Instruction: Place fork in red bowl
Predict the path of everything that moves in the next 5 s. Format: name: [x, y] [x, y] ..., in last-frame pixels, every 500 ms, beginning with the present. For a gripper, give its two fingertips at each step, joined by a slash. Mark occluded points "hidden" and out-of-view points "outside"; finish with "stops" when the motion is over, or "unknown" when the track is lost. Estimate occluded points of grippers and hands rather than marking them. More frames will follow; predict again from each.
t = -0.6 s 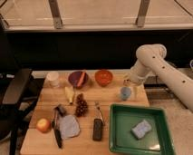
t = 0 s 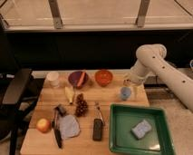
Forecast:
robot's right gripper: [135, 98]/[121, 81] [135, 98]/[121, 81] [135, 98]/[121, 81] [134, 97]/[119, 82] [123, 95]/[105, 84] [115, 96]/[95, 90] [115, 96]/[94, 94] [107, 96]/[88, 102] [107, 96]/[88, 102] [108, 99]/[90, 104] [109, 105]/[91, 110]

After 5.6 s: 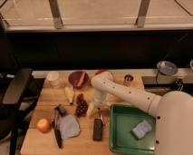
silver fork: [100, 113] [100, 113] [100, 114] [100, 109] [100, 104] [101, 99] [101, 95] [102, 86] [102, 76] [101, 71] [101, 72]
robot's right gripper: [107, 112]/[89, 117] [103, 114]/[95, 116] [100, 114]/[99, 114] [100, 114]/[99, 114] [101, 109]/[99, 109] [102, 99]/[101, 99] [103, 97]/[102, 97] [103, 84]/[102, 83] [103, 76]/[102, 76] [102, 70]/[101, 70] [105, 71]/[99, 69]

